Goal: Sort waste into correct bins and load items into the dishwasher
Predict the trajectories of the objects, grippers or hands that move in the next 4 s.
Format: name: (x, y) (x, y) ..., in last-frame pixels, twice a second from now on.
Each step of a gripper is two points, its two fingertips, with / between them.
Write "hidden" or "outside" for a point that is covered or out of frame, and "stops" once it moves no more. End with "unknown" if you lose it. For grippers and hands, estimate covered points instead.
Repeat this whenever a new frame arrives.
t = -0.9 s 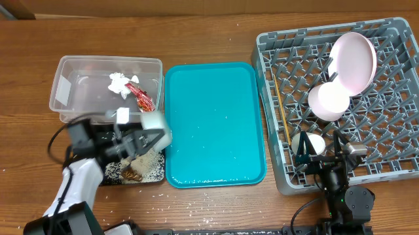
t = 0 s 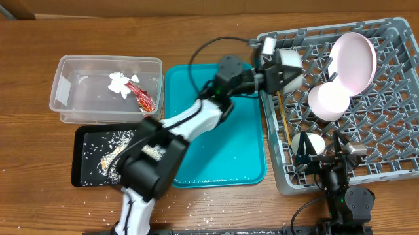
white bowl: (289, 70) (298, 74) (283, 76) (276, 79) stops
robot's left gripper: (306, 68)/(307, 69) (309, 66)/(312, 64) (269, 64)/(278, 52) (217, 89)/(244, 78) (152, 113)/(192, 108) (93, 96)/(139, 96) (101, 135)/(141, 136) (115, 137)/(150, 138) (115, 137)/(150, 138)

